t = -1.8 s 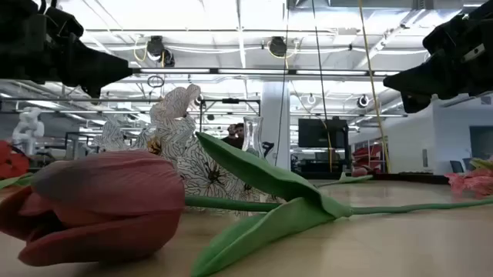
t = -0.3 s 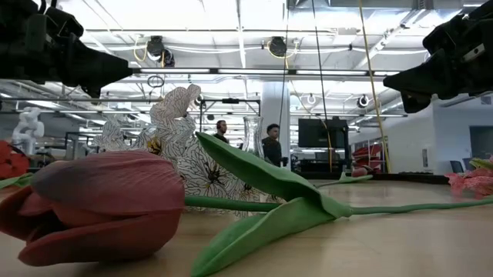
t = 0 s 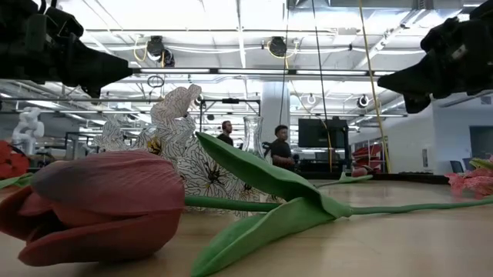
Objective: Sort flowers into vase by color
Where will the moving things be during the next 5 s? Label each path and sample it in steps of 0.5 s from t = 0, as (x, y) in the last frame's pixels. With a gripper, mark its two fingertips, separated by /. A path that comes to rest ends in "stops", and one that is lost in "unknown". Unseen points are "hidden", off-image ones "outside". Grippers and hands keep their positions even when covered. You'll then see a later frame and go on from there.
small red tulip: (346, 178) (346, 178) (346, 178) (346, 178) (346, 178) (346, 178) (346, 178) (348, 178) (351, 169) (348, 153) (334, 147)
robot's right gripper: (378, 84)/(378, 84) (375, 45)/(375, 45) (347, 67)/(347, 67) (349, 110)/(349, 110) (344, 138)/(353, 140) (339, 155)/(357, 157) (338, 179)/(357, 180) (346, 186)/(356, 187) (336, 171)/(336, 171) (328, 150)/(328, 150) (314, 144)/(315, 144)

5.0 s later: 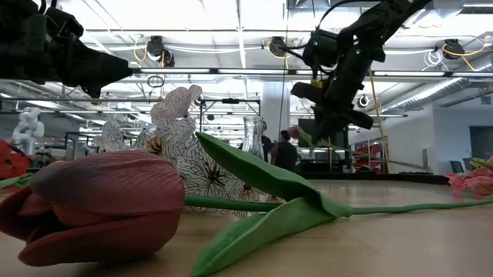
small red tulip: (334, 147) (287, 119) (279, 60) (257, 38) (250, 66) (249, 86) (256, 97) (257, 101) (257, 104) stops
clear glass vase: (253, 154) (253, 154) (253, 154) (253, 154) (253, 154) (253, 154) (258, 153) (265, 153) stops
robot's right gripper: (314, 144)/(315, 144) (274, 109)/(274, 109) (272, 47)/(272, 47) (257, 27)/(257, 27) (245, 56)/(245, 56) (248, 73)/(248, 73) (252, 86)/(252, 87) (252, 87)/(253, 89) (251, 91)/(254, 95) (264, 68)/(268, 73) (318, 100)/(320, 102)

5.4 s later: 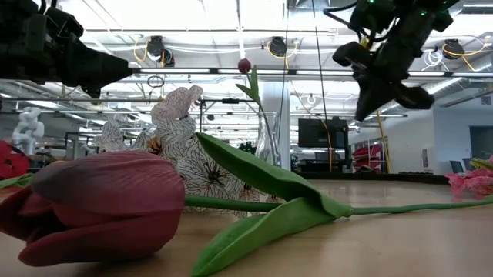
pale pink tulip: (14, 182) (14, 182) (14, 182) (14, 182) (14, 182) (14, 182) (15, 181) (48, 152) (173, 46) (235, 26) (280, 35)
robot's left gripper: (133, 74)/(128, 67) (133, 75)/(128, 65) (137, 86)/(139, 76) (122, 117)/(134, 110) (35, 143)/(57, 141) (0, 171)/(27, 169) (7, 195)/(27, 194) (91, 160)/(93, 160) (189, 33)/(189, 32) outside outside
robot's right gripper: (359, 120)/(359, 121) (418, 132)/(418, 132) (416, 136)/(417, 136) (412, 138)/(412, 138) (411, 138)/(411, 138) (407, 138)/(407, 138) (402, 137)/(402, 137) (415, 137)/(415, 137) (410, 93)/(410, 93) (368, 12)/(368, 12) (345, 9)/(345, 10)

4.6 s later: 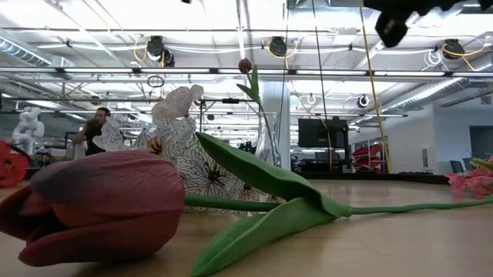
pale pink tulip: (248, 23) (288, 38) (320, 49) (318, 47) (317, 50) (327, 45) (389, 32) (444, 23) hidden hidden hidden
robot's right gripper: (363, 4)/(363, 4) outside outside outside/(287, 2) outside/(291, 0) outside outside outside outside outside outside

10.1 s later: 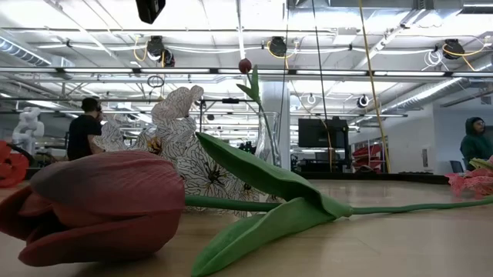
pink blossom sprig: (475, 179) (475, 179) (475, 179) (474, 180) (455, 176) (432, 151) (416, 96) (404, 52) hidden hidden hidden
bright pink tulip: hidden hidden hidden hidden hidden (472, 172) (473, 181) (475, 187) stops
robot's right gripper: outside outside outside outside outside outside (481, 103)/(481, 103) (436, 30)/(436, 30) outside outside outside

